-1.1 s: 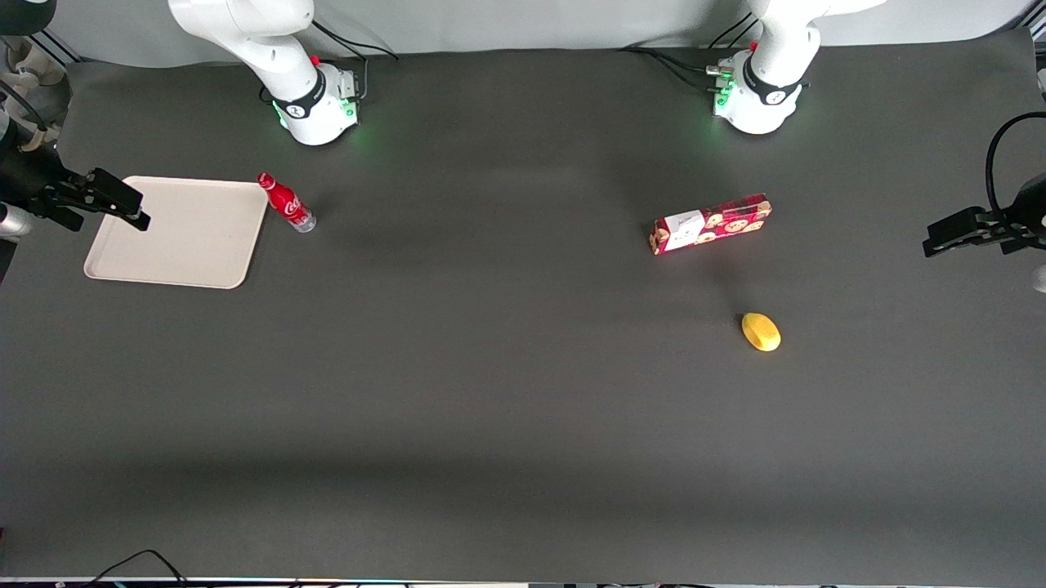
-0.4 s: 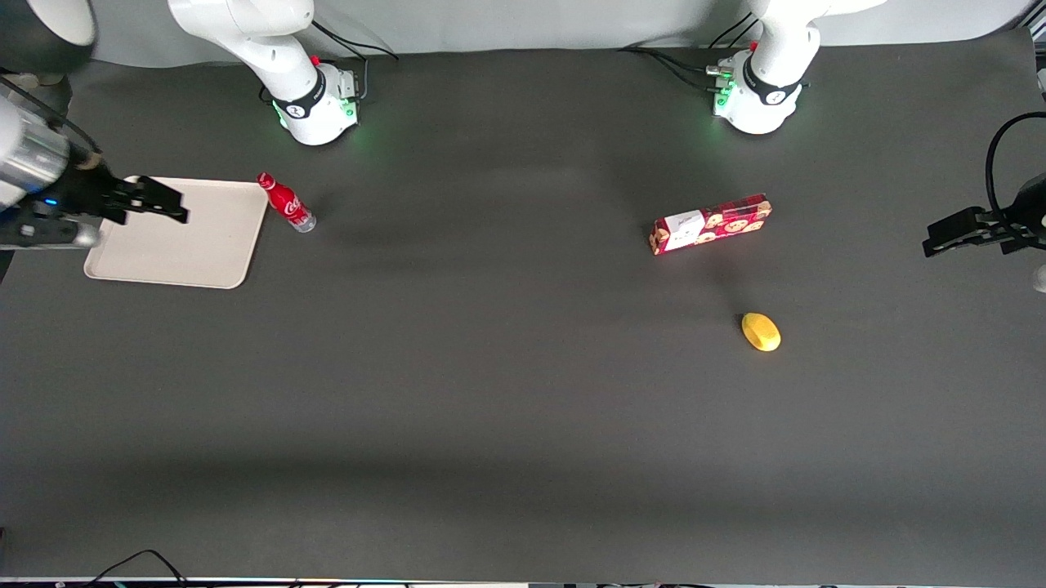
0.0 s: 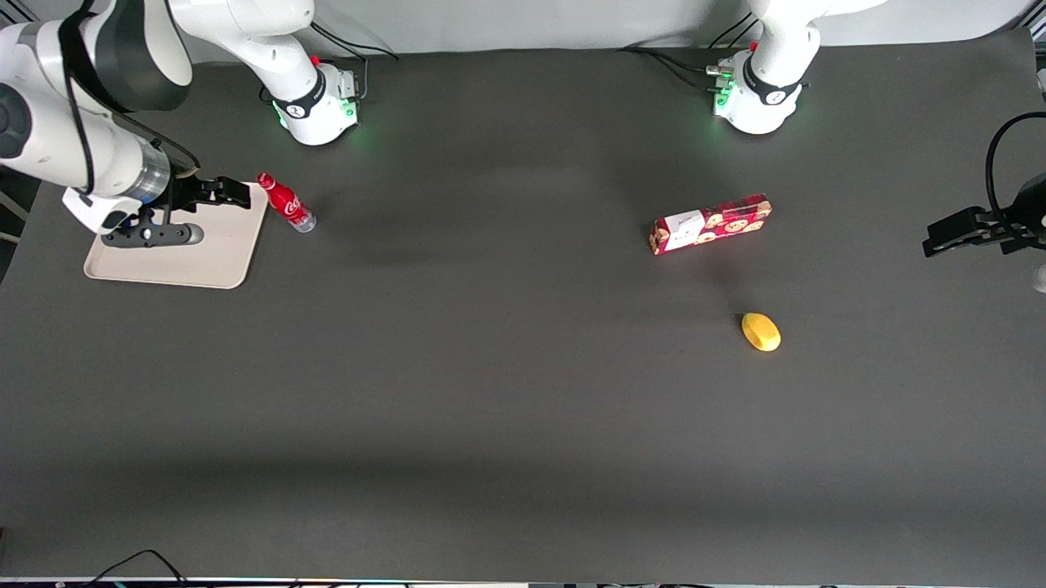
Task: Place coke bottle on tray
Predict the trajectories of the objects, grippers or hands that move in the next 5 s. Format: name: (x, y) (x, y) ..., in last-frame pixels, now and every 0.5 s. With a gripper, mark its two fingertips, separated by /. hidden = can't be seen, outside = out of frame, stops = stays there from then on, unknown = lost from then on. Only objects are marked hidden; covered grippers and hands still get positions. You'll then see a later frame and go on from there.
red coke bottle: (288, 203) (288, 203) (288, 203) (288, 203) (288, 203) (287, 204) (277, 208) (211, 212) (111, 214) (82, 207) (92, 207)
gripper: (198, 207)/(248, 204) (227, 193)/(273, 190) (242, 190)/(285, 187) (250, 186)/(293, 183) (255, 187)/(287, 183) (265, 187)/(280, 185) (261, 188)/(277, 187) (217, 191)/(235, 192) (79, 182)/(98, 183) (43, 179)/(60, 178) (57, 183)/(73, 182)

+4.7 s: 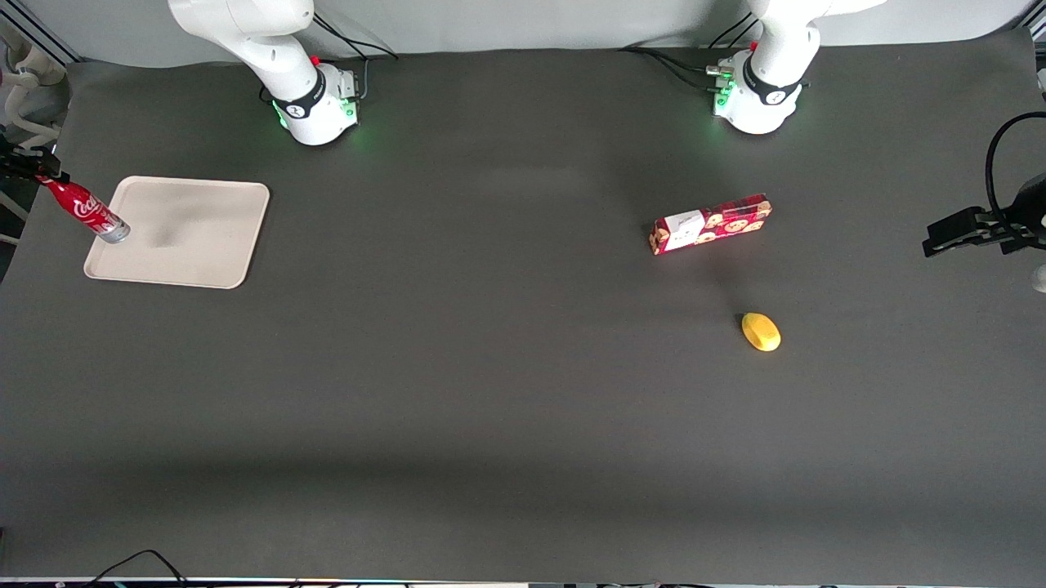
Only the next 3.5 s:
gripper: (52, 183)/(68, 182) (61, 184)/(78, 182) (66, 186)/(83, 184) (64, 188)/(80, 186) (64, 193)/(80, 191) (57, 199)/(90, 193) (29, 210)/(80, 204) (16, 242)/(74, 243)

